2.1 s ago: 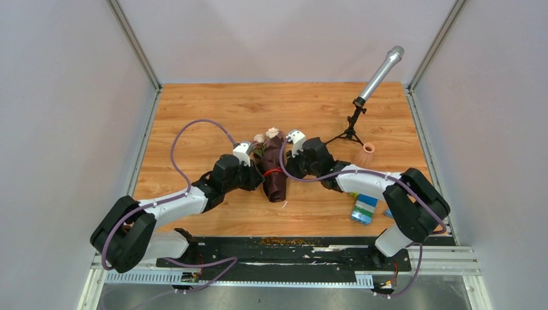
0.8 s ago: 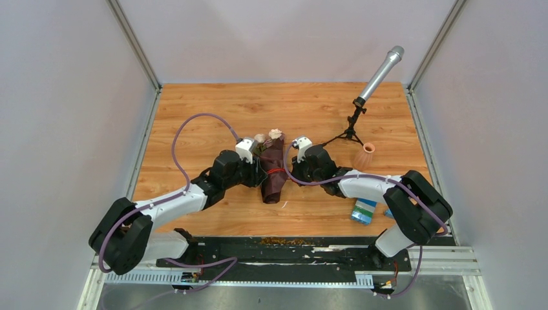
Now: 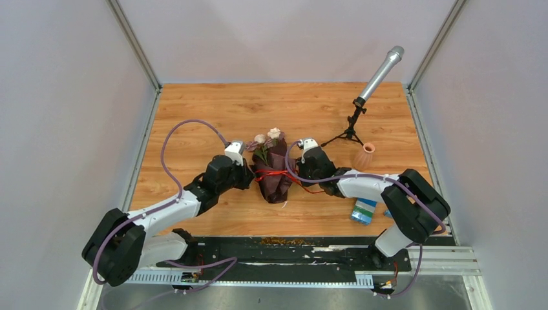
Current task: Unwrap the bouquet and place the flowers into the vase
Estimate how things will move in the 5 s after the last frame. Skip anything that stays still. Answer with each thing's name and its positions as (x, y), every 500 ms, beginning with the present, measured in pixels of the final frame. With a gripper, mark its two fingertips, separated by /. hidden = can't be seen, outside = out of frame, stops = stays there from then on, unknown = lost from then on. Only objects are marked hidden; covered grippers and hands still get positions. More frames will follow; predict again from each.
red ribbon: (285, 177) (284, 194) (283, 206) (284, 207) (288, 206) (291, 206) stops
robot's left gripper: (254, 175)/(254, 175) (240, 185)/(241, 185) (215, 170)/(230, 168) (219, 183)/(235, 179) (219, 188)/(238, 183) (222, 200)/(238, 194) (230, 198)/(237, 195) (230, 194)/(230, 194) (228, 182)/(228, 182) (218, 182)/(230, 177) (227, 178)/(239, 174)
robot's right gripper: (299, 176)/(300, 176) (300, 178)/(300, 178) (301, 178)/(302, 177) (301, 177)/(308, 176) (314, 175)/(332, 173) (311, 170)/(331, 168) (311, 177)/(326, 177) (314, 179)/(320, 179) (308, 169)/(315, 169) (294, 158)/(305, 157) (277, 174)/(282, 172)

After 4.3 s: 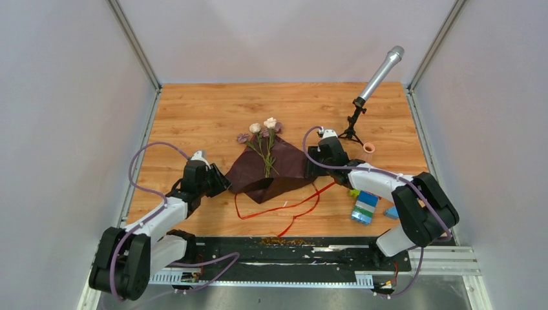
maroon wrapping paper: (271, 170) (270, 175) (269, 181) (268, 185) (269, 186) (271, 185) stops
red ribbon: (291, 206) (293, 206) (295, 206) (296, 206) (297, 206) (300, 206) (302, 205) stops
robot's left gripper: (224, 185)/(230, 182) (219, 178)/(232, 172) (244, 179)/(255, 176) (255, 198)/(265, 197) (254, 199)/(263, 198) (254, 194)/(264, 192) (253, 197)/(262, 196) (243, 173)/(262, 171) (244, 155)/(261, 155) (233, 148)/(250, 146) (236, 147)/(251, 146)
robot's right gripper: (305, 167)/(316, 167) (281, 161)/(288, 159) (283, 194)/(287, 192) (288, 209)/(293, 207) (289, 204)/(297, 201) (297, 178)/(306, 175) (304, 177)/(312, 175) (296, 170)/(307, 166) (279, 166)/(288, 164) (266, 170)/(273, 168) (267, 171)/(270, 171)

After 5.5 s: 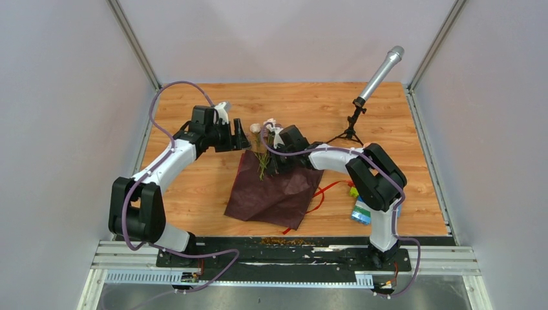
purple rose: (254, 150) (253, 146) (252, 149) (251, 154) (251, 155) (250, 156) (250, 156) (248, 155) (237, 146) (255, 140) (271, 141)
robot's left gripper: (235, 147)/(250, 145) (233, 142)/(248, 141) (238, 157)/(249, 152) (248, 159)/(255, 152) (256, 159)/(257, 158) (257, 160)/(257, 160) (256, 162)/(256, 162) (254, 161)/(254, 161) (241, 154)/(241, 154) (260, 152)/(260, 152) (277, 152)/(277, 152)
robot's right gripper: (267, 172)/(268, 172) (266, 163)/(266, 163) (267, 172)/(268, 171) (266, 175)/(266, 175) (265, 175)/(266, 175) (264, 175)/(275, 172) (259, 158)/(272, 158) (267, 161)/(272, 161) (264, 161)/(279, 159) (280, 134)/(295, 131) (277, 143)/(281, 139)

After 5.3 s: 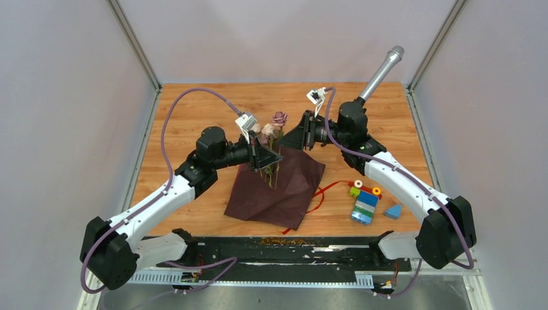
purple rose: (278, 143) (286, 140) (335, 128) (384, 115) (383, 122) (378, 132) (374, 136) hidden hidden (372, 136) (372, 136)
robot's left gripper: (282, 157)/(282, 157) (274, 150)/(285, 161) (205, 136)/(228, 138) (189, 137)/(214, 139) (190, 137)/(215, 139) (190, 137)/(216, 139) (194, 138)/(219, 141) (233, 146)/(252, 151) (251, 161)/(266, 162) (255, 154)/(261, 154) (255, 149)/(260, 149)
robot's right gripper: (277, 141)/(278, 139) (285, 137)/(286, 137) (388, 111)/(389, 112) (390, 109)/(391, 110) (384, 118)/(384, 118) (378, 132)/(380, 132) (372, 133)/(390, 137) (370, 118)/(390, 121) (305, 152)/(319, 148) (299, 154)/(312, 150) (301, 154)/(314, 151)

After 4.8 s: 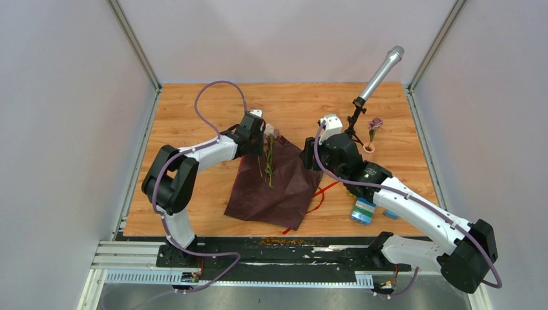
cream rose: (259, 146) (259, 146) (257, 146) (255, 142) (250, 133) (268, 144) (277, 153) (277, 153) (284, 150) (334, 130) (373, 127)
robot's left gripper: (256, 150)/(261, 150) (254, 148)/(259, 148) (258, 147)/(259, 147) (252, 146)/(252, 146) (250, 131)/(250, 131) (273, 149)/(273, 149) (279, 158)/(279, 158) (280, 157)/(280, 157) (281, 156)/(284, 163) (235, 137)/(252, 145) (190, 138)/(215, 140)
robot's right gripper: (301, 155)/(314, 152) (301, 154)/(314, 151) (303, 156)/(316, 154) (305, 156)/(317, 154) (299, 155)/(314, 151) (278, 156)/(289, 146) (274, 153)/(278, 145) (274, 152)/(276, 149) (279, 149)/(280, 148) (331, 127)/(332, 126) (379, 124)/(380, 124)

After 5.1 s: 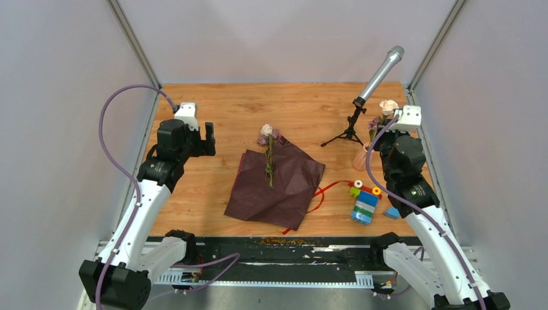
cream rose: (381, 127) (390, 120) (387, 121) (385, 127) (383, 133) (380, 139) (380, 140) hidden hidden hidden hidden
robot's left gripper: (188, 139)/(214, 140) (188, 140)/(213, 141) (188, 140)/(213, 141) (189, 140)/(214, 142) (190, 140)/(215, 142) (193, 142)/(218, 144) (199, 143)/(222, 146) (229, 152)/(249, 155) (263, 159)/(274, 159) (270, 154)/(277, 154) (270, 157)/(276, 157)
robot's right gripper: (380, 123)/(381, 123) (392, 112)/(393, 112) (389, 114)/(390, 114) (383, 126)/(383, 126) (379, 134)/(381, 134) (367, 135)/(385, 140) (365, 131)/(389, 137) (356, 129)/(378, 130) (337, 139)/(353, 138) (335, 143)/(351, 142) (335, 143)/(350, 142)

